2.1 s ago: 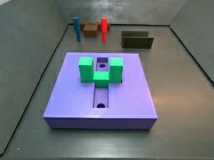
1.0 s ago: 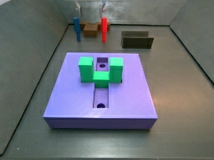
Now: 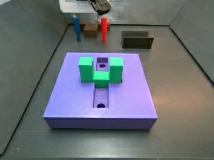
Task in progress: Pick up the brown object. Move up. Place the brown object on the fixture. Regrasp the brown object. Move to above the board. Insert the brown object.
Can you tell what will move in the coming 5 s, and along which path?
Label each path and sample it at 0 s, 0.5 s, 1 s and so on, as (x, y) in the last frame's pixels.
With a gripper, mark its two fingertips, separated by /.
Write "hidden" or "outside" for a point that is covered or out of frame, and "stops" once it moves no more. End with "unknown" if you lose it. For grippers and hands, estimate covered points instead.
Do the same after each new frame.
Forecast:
brown T-shaped block: (91, 29) (91, 29) (91, 29) (91, 29) (91, 29) (91, 29) (91, 29) (90, 29) (88, 29) (89, 28) (88, 18)
gripper: (96, 27)/(78, 27) (98, 26)/(80, 26) (98, 29)/(81, 28) (98, 33)/(81, 32) (98, 34)/(81, 34) (98, 33)/(81, 32) (94, 33)/(84, 33) (92, 33)/(85, 33) (91, 33)/(83, 33) (91, 32)/(83, 31) (90, 21)/(82, 21)

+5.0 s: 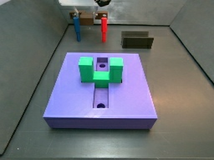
brown T-shaped block: (88, 18) (95, 10) (104, 4) (112, 4) (118, 6) (124, 7) (129, 8) (135, 11) (140, 16) (141, 24) (141, 31)
gripper: (90, 21)/(82, 21) (98, 13)/(89, 12) (106, 6)/(97, 5) (114, 3)/(105, 4) (122, 1)/(112, 2) outside/(119, 1) outside (141, 0)/(130, 2) (147, 8)/(137, 10) (150, 21)/(140, 22) (148, 29)/(138, 30)

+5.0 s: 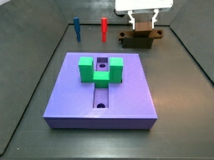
brown T-shaped block: (141, 31) (139, 34) (138, 34) stops
gripper: (148, 29)/(138, 30) (151, 32)/(133, 33) (155, 27)/(132, 28) (163, 13)/(139, 17) (164, 11)/(139, 14) (162, 15)/(138, 17) (160, 18)/(137, 19) (156, 22)/(133, 22) (153, 24)/(131, 25) (150, 28)/(129, 30) (148, 31)/(127, 34)

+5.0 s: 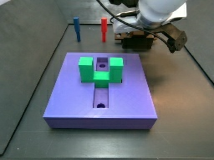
gripper: (148, 31)/(127, 34) (150, 31)/(129, 34) (150, 32)/(128, 35) (150, 32)/(129, 34) (145, 32)/(135, 33) (144, 32)/(135, 33) (145, 31)/(135, 32) (150, 8)/(139, 10) outside outside outside

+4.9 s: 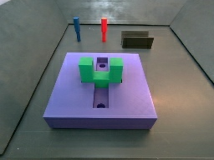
brown T-shaped block: hidden hidden (104, 2) (103, 9) (101, 17) (102, 24) (101, 32) (97, 53) (94, 58) (99, 63) (103, 68)
gripper: outside outside outside outside outside outside (98, 6)/(94, 2) (96, 30)/(97, 22) (93, 39)/(94, 31) (94, 45)/(95, 37) (100, 49)/(100, 41)

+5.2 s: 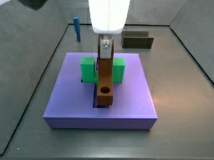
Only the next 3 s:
brown T-shaped block: (105, 69) (101, 71) (98, 72) (97, 74) (97, 74) (101, 76) (100, 79)
gripper: (104, 52)/(104, 44) (101, 52)/(101, 44) (96, 56)/(96, 47) (97, 57)/(97, 48) (97, 57)/(98, 48) (101, 58)/(101, 49) (98, 63)/(98, 55)

